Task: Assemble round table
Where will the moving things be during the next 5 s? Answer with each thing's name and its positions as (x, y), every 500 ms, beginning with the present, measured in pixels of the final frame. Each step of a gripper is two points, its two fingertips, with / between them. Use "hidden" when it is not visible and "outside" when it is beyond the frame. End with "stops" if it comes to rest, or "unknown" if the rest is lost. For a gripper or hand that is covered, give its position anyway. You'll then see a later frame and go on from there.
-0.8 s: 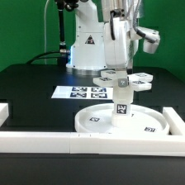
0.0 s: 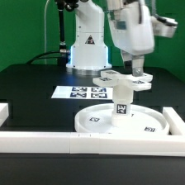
gripper: (129, 69)/(137, 75) (127, 70)/(150, 73) (120, 72)/(153, 71) (119, 73)/(150, 69) (121, 75)/(143, 69) (122, 76)/(134, 69) (125, 78)/(126, 70) (123, 83)/(123, 74) (122, 86)/(123, 76) (121, 85)/(122, 79) (116, 84)/(127, 79)

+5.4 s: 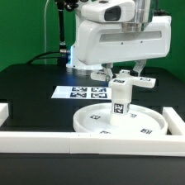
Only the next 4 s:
gripper: (114, 82)/(131, 80) (113, 81)/(134, 81) (114, 81)/(135, 83) (117, 80)/(132, 83) (119, 80)/(130, 84) (124, 80)/(124, 84) (127, 80)/(122, 84) (129, 63)/(125, 66) (129, 66)/(126, 69)

